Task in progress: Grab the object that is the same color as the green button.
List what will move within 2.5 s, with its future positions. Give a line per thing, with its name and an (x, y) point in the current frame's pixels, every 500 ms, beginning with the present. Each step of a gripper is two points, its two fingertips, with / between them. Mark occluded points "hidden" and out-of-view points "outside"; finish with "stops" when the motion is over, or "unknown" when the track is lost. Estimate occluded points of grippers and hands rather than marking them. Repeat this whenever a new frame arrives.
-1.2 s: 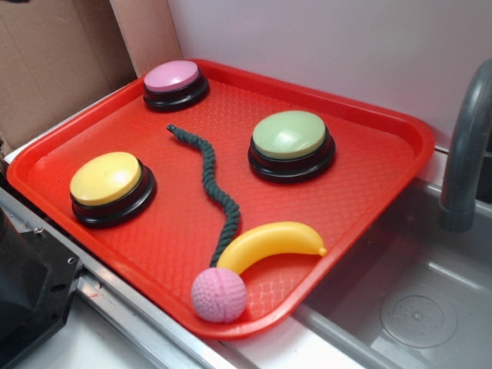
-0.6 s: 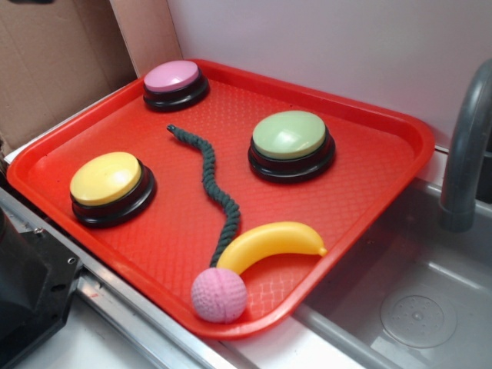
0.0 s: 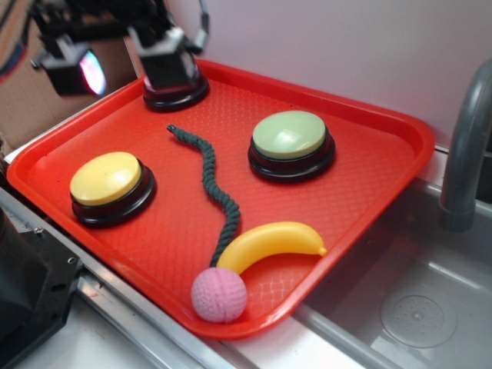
dark green rope: (211, 187) (211, 187) (211, 187) (215, 188) (207, 172) (181, 103)
robot's right gripper: (102, 98)/(174, 90) (183, 181)/(250, 169) (209, 212)/(272, 204) (225, 220)/(264, 213) (225, 205)/(246, 202) (178, 105)/(195, 105)

